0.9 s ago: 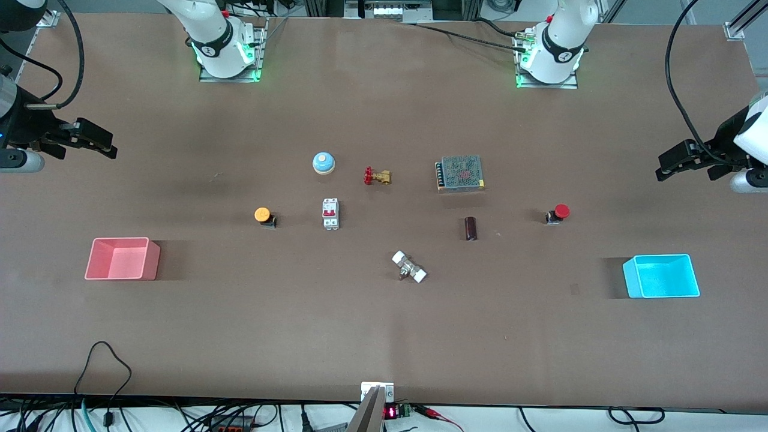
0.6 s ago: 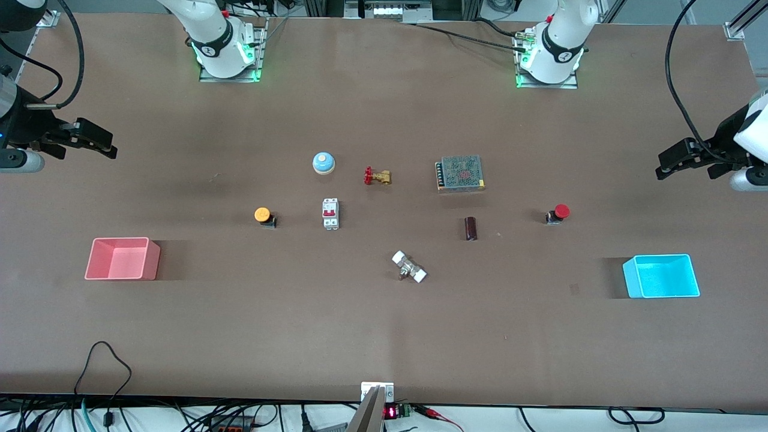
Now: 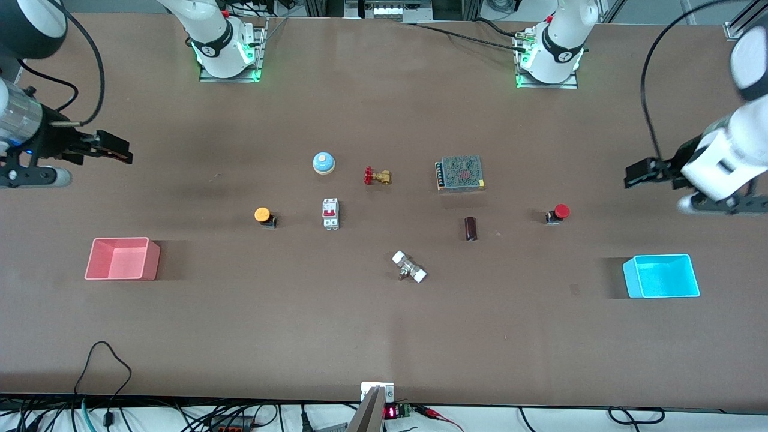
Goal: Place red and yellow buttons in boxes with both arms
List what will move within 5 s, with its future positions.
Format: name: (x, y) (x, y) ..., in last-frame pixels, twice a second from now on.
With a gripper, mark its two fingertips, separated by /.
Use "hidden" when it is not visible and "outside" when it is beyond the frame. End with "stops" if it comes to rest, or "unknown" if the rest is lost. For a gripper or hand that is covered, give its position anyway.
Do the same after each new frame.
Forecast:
red push button: (557, 215) (557, 215) (557, 215) (557, 215) (557, 215) (557, 215) (557, 215) (557, 215) (561, 217) (587, 225) (648, 239)
robot's left gripper: (626, 184)/(670, 185) (586, 199)/(623, 201) (557, 205)/(591, 206) (550, 210)/(581, 210) (546, 212)/(576, 211) (546, 213)/(575, 212) (544, 215)/(572, 213) (545, 214)/(566, 213) (548, 214)/(562, 214) (575, 224)/(589, 223) (639, 241)/(654, 237)
robot's right gripper: (84, 161)/(129, 160) (97, 160)/(140, 159) (142, 185)/(181, 185) (208, 200)/(243, 202) (232, 215)/(264, 216) (246, 223)/(277, 224) (246, 224)/(276, 225) (243, 221)/(274, 221) (244, 219)/(275, 220) (249, 219)/(276, 219) (258, 219)/(272, 220)

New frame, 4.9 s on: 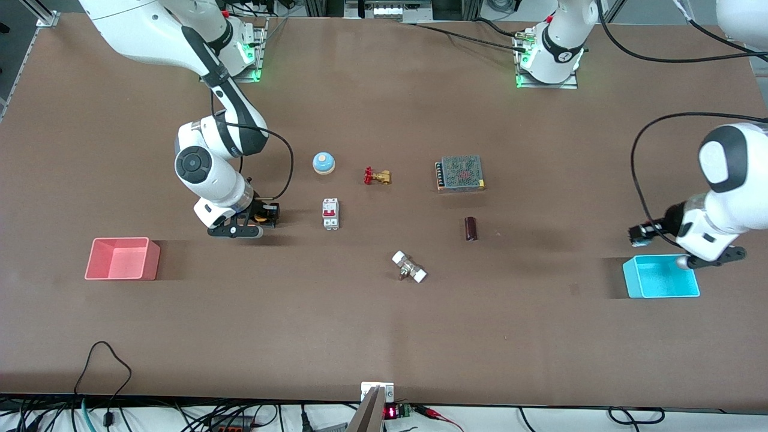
yellow push button: (265, 217) (215, 218) (164, 218) (132, 234) (101, 250) (107, 254) (113, 255) (117, 255) stops
red push button: (644, 234) (659, 254) (673, 273) (670, 278) (666, 281) stops
robot's left gripper: (628, 234)/(643, 231) (656, 256)/(670, 252) (662, 274)/(676, 271) (655, 278)/(669, 275) (654, 281)/(669, 279) (651, 282)/(674, 279) (670, 288)/(703, 284) (664, 259)/(706, 259) (658, 217)/(704, 215) (676, 200)/(722, 196) (661, 189)/(706, 187)
robot's right gripper: (256, 219)/(273, 219) (256, 221)/(270, 220) (165, 222)/(181, 220) (94, 231)/(110, 227) (98, 253)/(114, 249) (105, 257)/(120, 253) (111, 259)/(126, 256) (113, 259)/(129, 255) (108, 261)/(130, 256) (71, 236)/(100, 229) (71, 175)/(117, 170)

